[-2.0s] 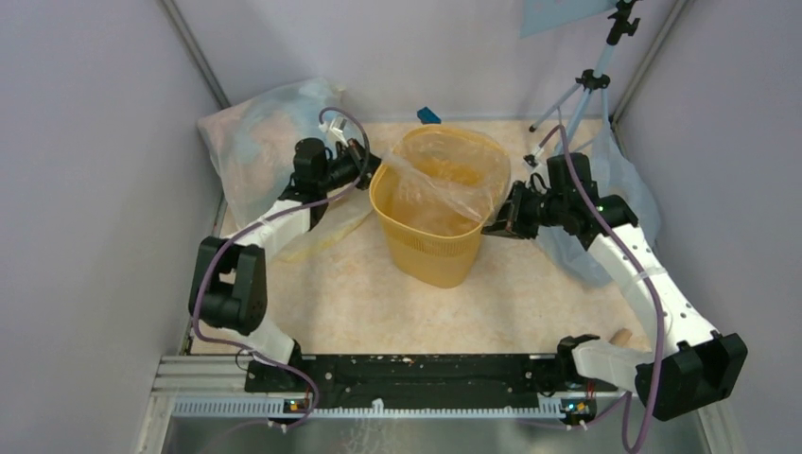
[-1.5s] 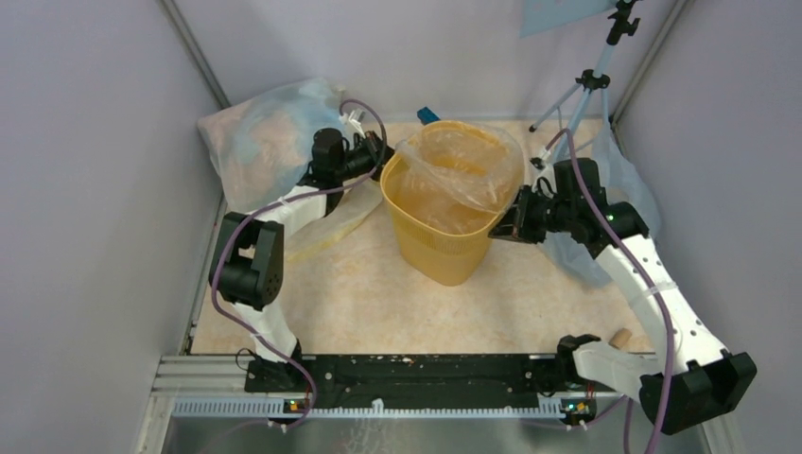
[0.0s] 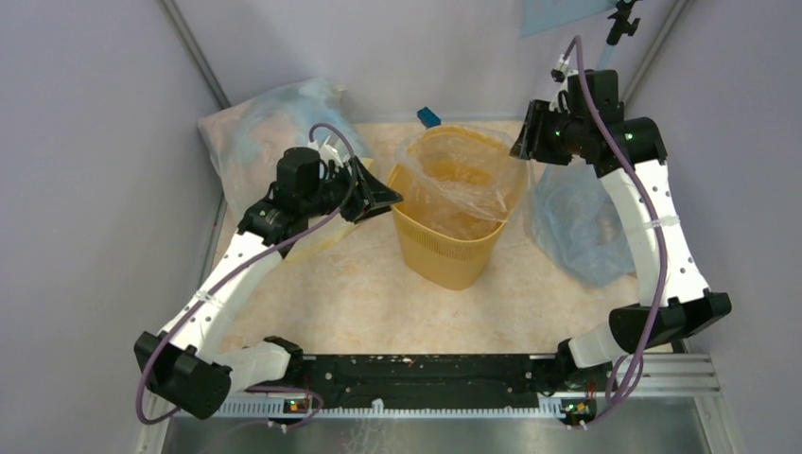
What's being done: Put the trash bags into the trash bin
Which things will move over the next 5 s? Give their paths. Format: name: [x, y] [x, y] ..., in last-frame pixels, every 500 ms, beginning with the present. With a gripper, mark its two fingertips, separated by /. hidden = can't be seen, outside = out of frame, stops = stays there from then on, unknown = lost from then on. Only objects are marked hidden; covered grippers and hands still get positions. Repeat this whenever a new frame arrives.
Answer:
yellow plastic trash bin: [455, 204] [463, 202] [467, 200] [469, 198] [469, 197] [466, 196] [462, 195] [456, 194] stops
translucent pinkish trash bag: [461, 174] [474, 177] [482, 177] [484, 175] [486, 174] [484, 174] [481, 173] [471, 172] [469, 169] [461, 166] [459, 165]
robot's left gripper: [391, 205]/[401, 196] [400, 179]/[405, 176] [406, 145]/[419, 140] [399, 136]/[406, 132] [434, 166]/[441, 161] [439, 168]/[445, 161] [445, 165]/[445, 165] [424, 169]/[424, 169] [419, 158]/[419, 158] [396, 166]/[396, 166] [398, 172]/[398, 172]
robot's right gripper: [514, 151]/[532, 154] [519, 192]/[530, 194] [511, 187]/[544, 193] [519, 150]/[540, 154] [520, 150]/[524, 151] [519, 151]/[520, 152] [517, 151]/[519, 151] [512, 153]/[513, 153] [516, 152]/[517, 152] [516, 151]/[517, 151] [504, 143]/[527, 144]

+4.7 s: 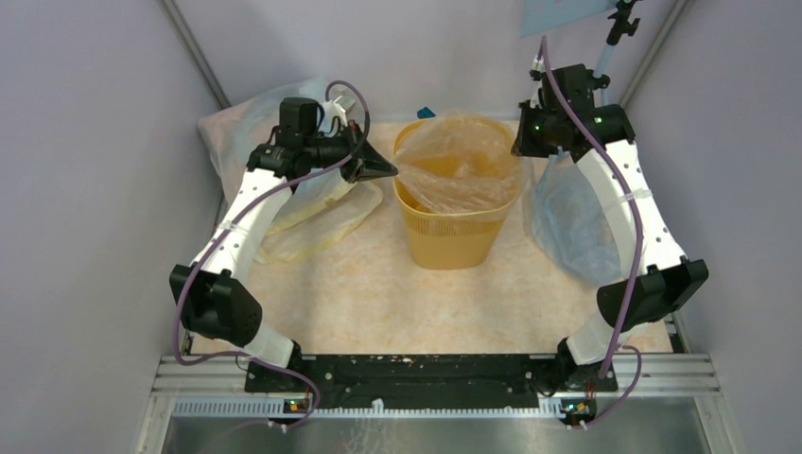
robot's left gripper: [397, 171]/[397, 171] [398, 170]/[398, 170] [394, 163]/[394, 163] [384, 177]/[384, 177] [385, 176]/[386, 176] [365, 154]/[374, 143] [420, 103]/[420, 103] [436, 133]/[436, 133] [428, 131]/[428, 131] [417, 129]/[417, 129] [428, 135]/[428, 135]
robot's right gripper: [515, 151]/[516, 151] [500, 134]/[528, 133] [495, 138]/[509, 138] [496, 139]/[504, 139] [483, 131]/[511, 129] [481, 133]/[513, 132] [468, 142]/[468, 142] [444, 177]/[444, 177] [425, 185]/[425, 185] [413, 198]/[413, 198] [411, 200]/[411, 200]

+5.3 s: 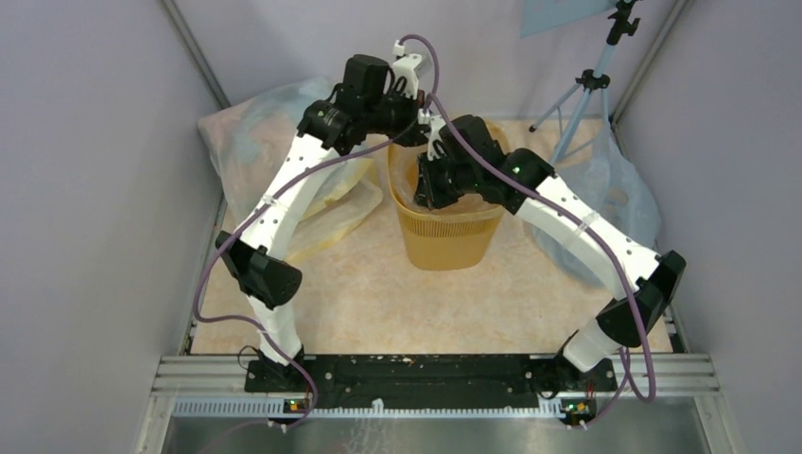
robot's left gripper: [436, 139]/[436, 139] [432, 145]/[432, 145] [417, 136]/[417, 136] [410, 133]/[410, 133] [412, 132]/[412, 132] [406, 129]/[406, 129] [399, 130]/[399, 130] [398, 131]/[399, 131] [398, 129]/[409, 132] [398, 133]/[405, 135] [401, 137]/[403, 137]
robot's right gripper: [414, 201]/[414, 201] [418, 205]/[418, 205] [415, 209]/[415, 209] [405, 213]/[405, 213] [404, 211]/[404, 211] [402, 208]/[402, 208] [398, 194]/[398, 194] [412, 187]/[419, 184] [420, 180]/[438, 176] [400, 197]/[414, 193] [400, 201]/[408, 199]

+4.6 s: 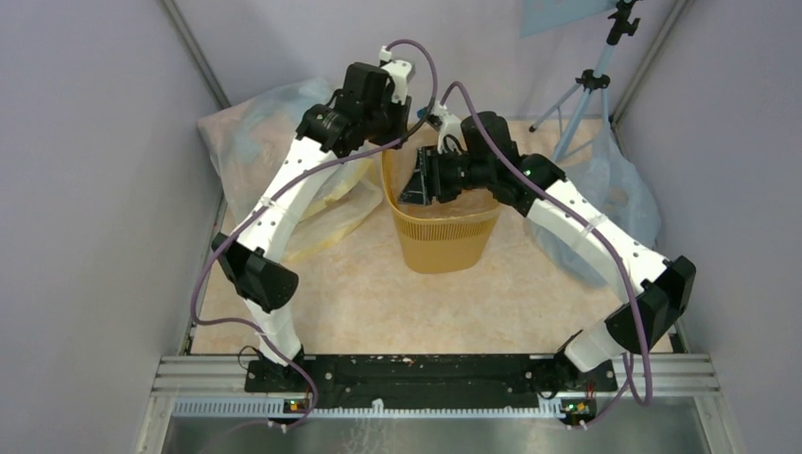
robot's left gripper: [399, 135]/[406, 137] [401, 137]/[401, 137] [397, 131]/[397, 131] [391, 125]/[391, 125] [387, 129]/[394, 130] [378, 122]/[386, 121] [391, 125]/[402, 123] [404, 132]/[411, 131] [402, 132]/[402, 132] [392, 135]/[392, 135] [390, 135]/[390, 135]
robot's right gripper: [399, 199]/[412, 196] [401, 199]/[402, 199] [399, 189]/[399, 189] [395, 195]/[395, 195] [392, 195]/[397, 194] [391, 195]/[399, 193] [391, 197]/[397, 195] [391, 197]/[397, 195] [390, 199]/[396, 197] stops

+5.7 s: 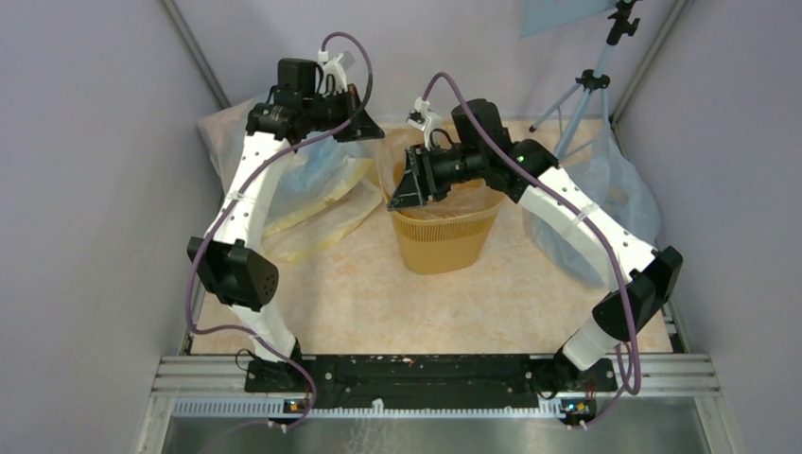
robot's left gripper: [383, 133]/[383, 133] [380, 140]/[380, 140] [379, 140]/[379, 140] [381, 139]/[381, 139] [381, 139]/[381, 139] [378, 138]/[378, 138] [382, 127]/[383, 127] [369, 127]/[387, 125] [367, 126]/[388, 123] [346, 123]/[374, 119] [294, 137]/[322, 122]
robot's right gripper: [388, 207]/[398, 202] [386, 205]/[390, 202] [384, 213]/[392, 206] [388, 214]/[395, 208] [382, 216]/[387, 210] [387, 209]/[387, 209] [389, 208]/[389, 208] [388, 215]/[394, 209] [380, 220]/[405, 198] [397, 176]/[430, 157] [547, 114]/[586, 130]

